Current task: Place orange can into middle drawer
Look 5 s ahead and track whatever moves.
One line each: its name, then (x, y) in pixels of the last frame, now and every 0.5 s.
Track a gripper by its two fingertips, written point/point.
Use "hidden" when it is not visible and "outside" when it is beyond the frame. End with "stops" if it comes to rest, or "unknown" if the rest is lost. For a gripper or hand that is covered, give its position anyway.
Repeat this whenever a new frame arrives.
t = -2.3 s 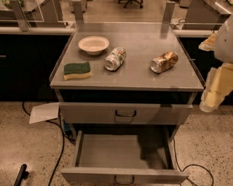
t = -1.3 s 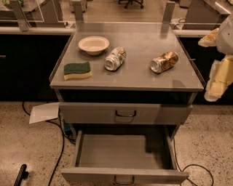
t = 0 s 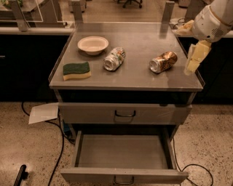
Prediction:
gripper: (175, 32)/(187, 73) (180, 36)/(190, 77) (179, 35)/(189, 75) (172, 35)/(183, 73) (162, 38)/(172, 73) (156, 43)/(165, 76) (155, 46)/(163, 78) (153, 50)/(160, 75) (153, 53)/(157, 72) (153, 54)/(155, 70) (153, 50)/(155, 66)

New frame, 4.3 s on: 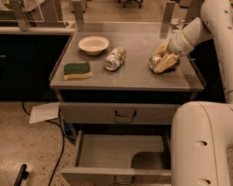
orange can: (164, 63) (165, 59) (169, 52) (188, 38) (193, 34) (192, 35) (196, 46) (199, 66) (194, 93) (186, 108) (178, 123)
gripper: (153, 55)/(155, 71) (153, 51)/(155, 68) (156, 44)/(159, 61) (173, 27)/(173, 48) (178, 23)/(177, 45) (176, 24)/(175, 46) (181, 33)/(178, 54) (186, 50)/(180, 71) (183, 77)/(175, 95) (176, 93)/(168, 109) (170, 108)/(161, 123)

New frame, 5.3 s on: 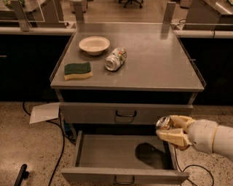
orange can: (173, 133) (162, 149) (151, 157) (140, 155) (137, 153) (136, 152) (136, 151) (134, 151) (134, 154) (134, 156) (134, 156)
gripper: (166, 118)/(157, 133) (155, 135)/(147, 148) (145, 143)/(137, 157) (134, 143)/(127, 156) (130, 142)/(124, 154) (130, 141)/(124, 153) (130, 140)/(124, 151) (129, 141)/(123, 151) (129, 144)/(123, 153) stops

